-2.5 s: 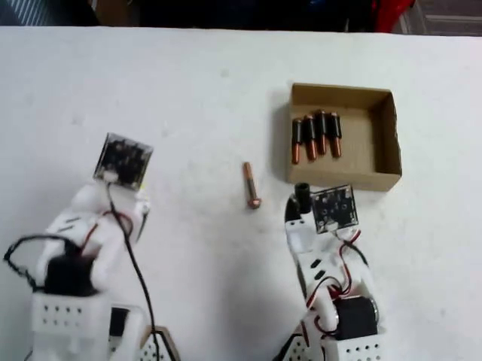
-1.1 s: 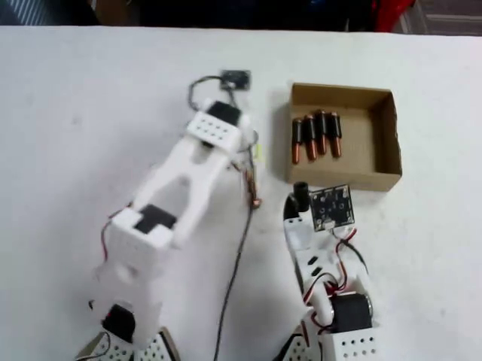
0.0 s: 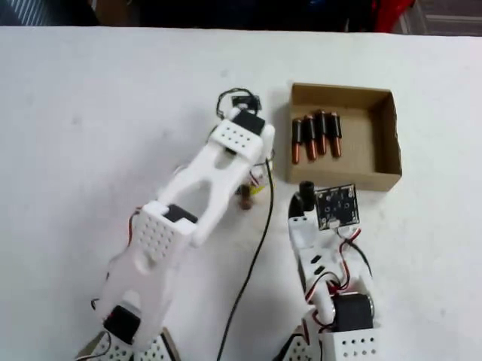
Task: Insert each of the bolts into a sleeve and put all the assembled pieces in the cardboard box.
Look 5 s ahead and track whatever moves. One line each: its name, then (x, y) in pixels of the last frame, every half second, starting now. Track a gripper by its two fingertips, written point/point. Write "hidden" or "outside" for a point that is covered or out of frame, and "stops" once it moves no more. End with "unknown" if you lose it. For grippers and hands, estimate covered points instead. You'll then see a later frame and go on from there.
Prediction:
copper bolt: (246, 184) (237, 187) (206, 165) hidden hidden hidden (149, 175) (159, 185) (161, 196) (162, 202) (163, 207)
left gripper: (241, 180)/(251, 183) (234, 183)/(243, 189) (203, 162)/(211, 168) (164, 151)/(171, 158) (154, 156)/(160, 163) (150, 164)/(157, 171) (146, 172)/(153, 180) (152, 183)/(157, 192) (154, 193)/(156, 203) (153, 195)/(155, 205) (147, 186)/(153, 198)

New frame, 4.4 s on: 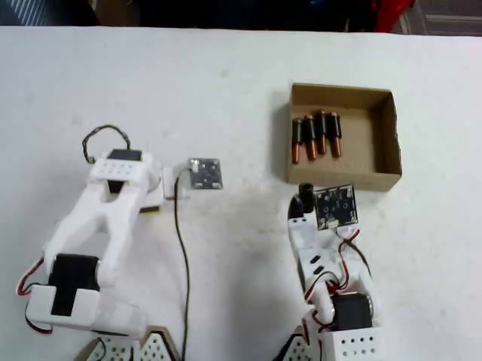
left gripper: (154, 196)/(155, 207) (148, 188)/(154, 200) (141, 177)/(159, 186) (141, 188)/(166, 189) (142, 203)/(173, 190) (142, 211)/(174, 188) (143, 215)/(165, 195) (143, 208)/(155, 195) (142, 204)/(152, 193) (144, 197)/(153, 188) (145, 190)/(155, 185)

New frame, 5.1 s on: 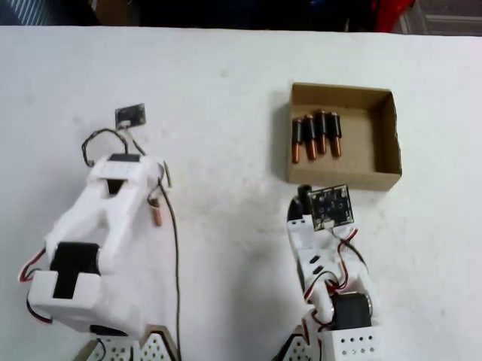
copper bolt: (153, 200) (153, 204) (158, 194) (163, 181) (184, 158) (209, 133) (229, 125) (236, 137) (236, 141) (240, 149) (239, 157)
black sleeve: (305, 199) (305, 199) (288, 204) (266, 210) (255, 202) (247, 191) (242, 185) stops
left gripper: (145, 188)/(156, 185) (153, 189)/(164, 191) (158, 179)/(169, 183) (163, 167)/(174, 172) (182, 150)/(194, 154) (204, 131)/(218, 133) (222, 126)/(238, 128) (229, 137)/(246, 139) (229, 141)/(246, 143) (232, 148)/(249, 150) (232, 156)/(248, 157)
right gripper: (295, 197)/(312, 196) (295, 197)/(312, 196) (278, 203)/(294, 199) (257, 211)/(271, 204) (245, 204)/(260, 195) (236, 192)/(252, 184) (232, 185)/(248, 177) stops

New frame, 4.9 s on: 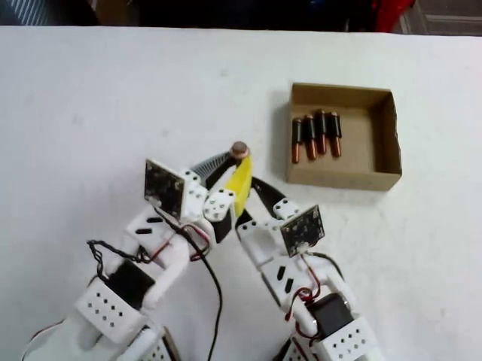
copper bolt: (240, 155) (239, 163) (237, 174) (242, 188) (249, 188) (258, 189) (279, 187) (305, 154) (335, 131) (350, 130) (351, 135)
black sleeve: (242, 186) (240, 186) (240, 185) (242, 186) (249, 188) (258, 191) (279, 189) (305, 155) hidden hidden hidden
left gripper: (232, 154)/(249, 156) (231, 161)/(247, 164) (226, 153)/(266, 168) (202, 138)/(237, 153) (149, 138)/(165, 145) (116, 149)/(120, 151) (123, 175)/(128, 176) (126, 196)/(131, 197) (124, 208)/(129, 209) stops
right gripper: (231, 187)/(248, 178) (230, 187)/(247, 179) (230, 187)/(247, 178) (232, 187)/(249, 178) (238, 187)/(255, 178) (247, 188)/(263, 180) (267, 184)/(286, 177) (294, 150)/(313, 145) (326, 126)/(343, 125) (343, 125)/(358, 125) (344, 128)/(359, 129)

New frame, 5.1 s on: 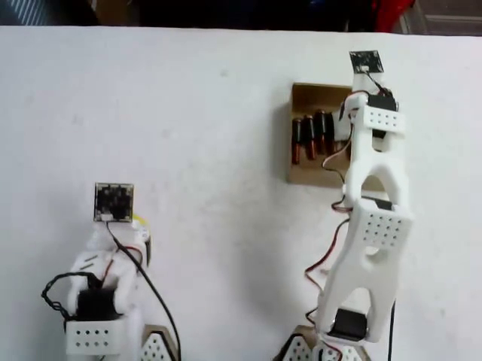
left gripper: (125, 212)/(130, 213) (125, 212)/(130, 213) (125, 213)/(130, 213) (130, 223)/(136, 224) (137, 235)/(142, 237) (137, 235)/(142, 237) (137, 235)/(142, 237) (136, 235)/(141, 237) (130, 235)/(135, 236) stops
right gripper: (344, 129)/(359, 130) (354, 110)/(367, 112) (363, 92)/(376, 93) (364, 56)/(376, 57) (369, 21)/(381, 20) (402, 13)/(414, 12) (416, 87)/(428, 88) (383, 162)/(392, 162) (357, 188)/(366, 188) (343, 207)/(351, 206) (329, 214)/(337, 213)

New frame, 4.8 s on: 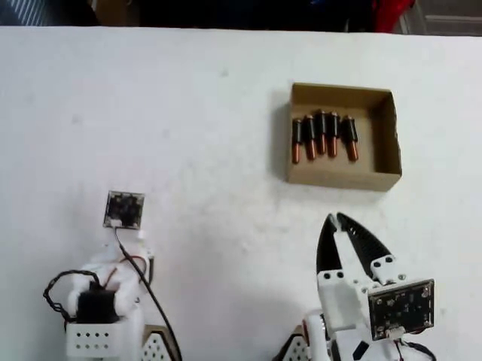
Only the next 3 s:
right gripper: (331, 214)/(338, 214) (327, 213)/(334, 213) (324, 212)/(331, 212) (320, 211)/(327, 211) (314, 234)/(321, 233) (317, 241)/(324, 241) (319, 247)/(326, 246)

